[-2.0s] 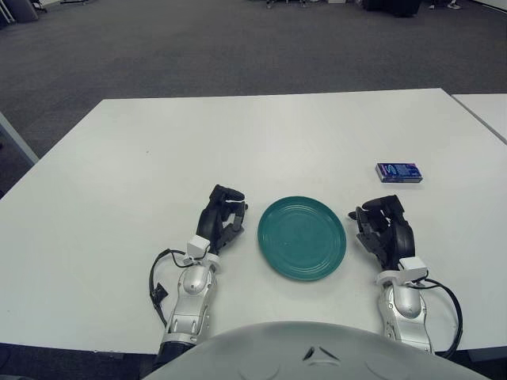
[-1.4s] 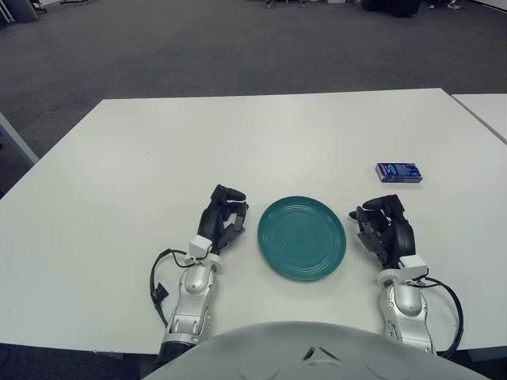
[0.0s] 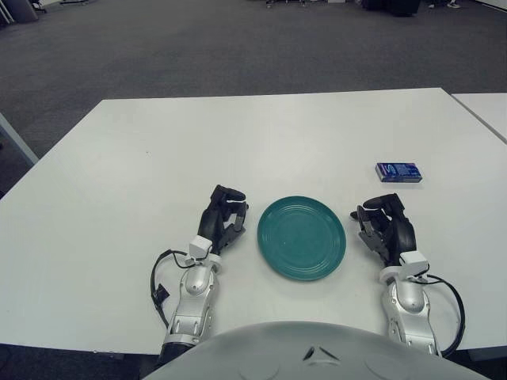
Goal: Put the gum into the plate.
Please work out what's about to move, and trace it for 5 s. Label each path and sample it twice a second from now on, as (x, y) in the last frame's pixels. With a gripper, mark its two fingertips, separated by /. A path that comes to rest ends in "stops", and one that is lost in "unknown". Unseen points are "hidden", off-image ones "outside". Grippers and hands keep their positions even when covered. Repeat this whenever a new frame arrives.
left gripper: (244, 203)/(245, 198) (245, 203)/(245, 198) (244, 202)/(244, 197) (243, 202)/(243, 196) (243, 201)/(244, 196) (242, 200)/(244, 194) (240, 200)/(244, 190) (239, 199)/(243, 187) (238, 198)/(244, 185) (237, 196)/(242, 183) (235, 195)/(240, 182)
right gripper: (359, 207)/(364, 204) (385, 195)/(396, 179) (414, 172)/(425, 139) (415, 167)/(420, 128) (410, 176)/(406, 141) (398, 186)/(394, 152) (393, 191)/(388, 157) (388, 193)/(383, 159) (383, 188)/(383, 161) stops

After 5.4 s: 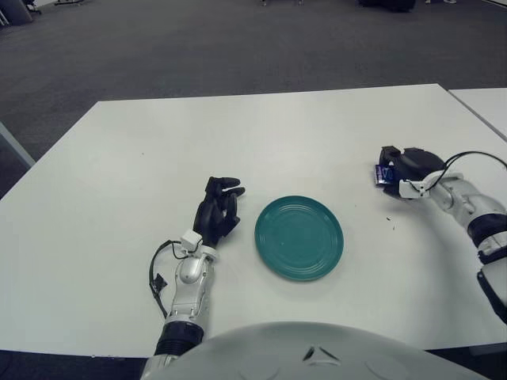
blue gum pack: (395, 174) (392, 125) (365, 126) (328, 155) (306, 179) (296, 202) (305, 223) (309, 235) (307, 232) (303, 232) (298, 233)
right gripper: (384, 190)/(381, 162) (383, 144)/(376, 113) (355, 146)/(348, 113) (323, 176)/(311, 144) (305, 201)/(287, 171) (299, 224)/(276, 196) (311, 242)/(282, 216) (318, 252)/(285, 228) (316, 249)/(285, 226) (309, 249)/(279, 220) (303, 249)/(273, 215)

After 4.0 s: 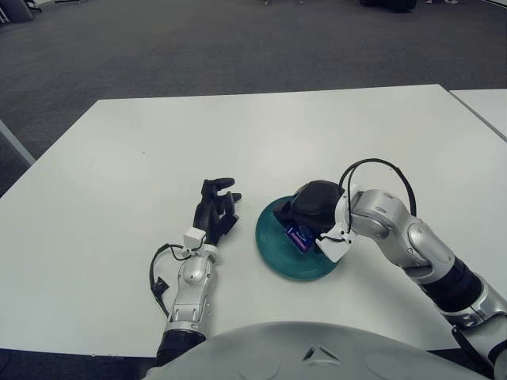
blue gum pack: (307, 232) (303, 232) (298, 233) (294, 234) stops
right gripper: (316, 249)/(285, 226) (309, 249)/(279, 220) (303, 249)/(273, 215) (296, 249)/(267, 209) (292, 229)/(272, 181) (306, 184)/(308, 150) (353, 165)/(362, 150) (373, 180)/(375, 165) (379, 187)/(378, 172) (375, 188)/(376, 171) (368, 187)/(370, 170)

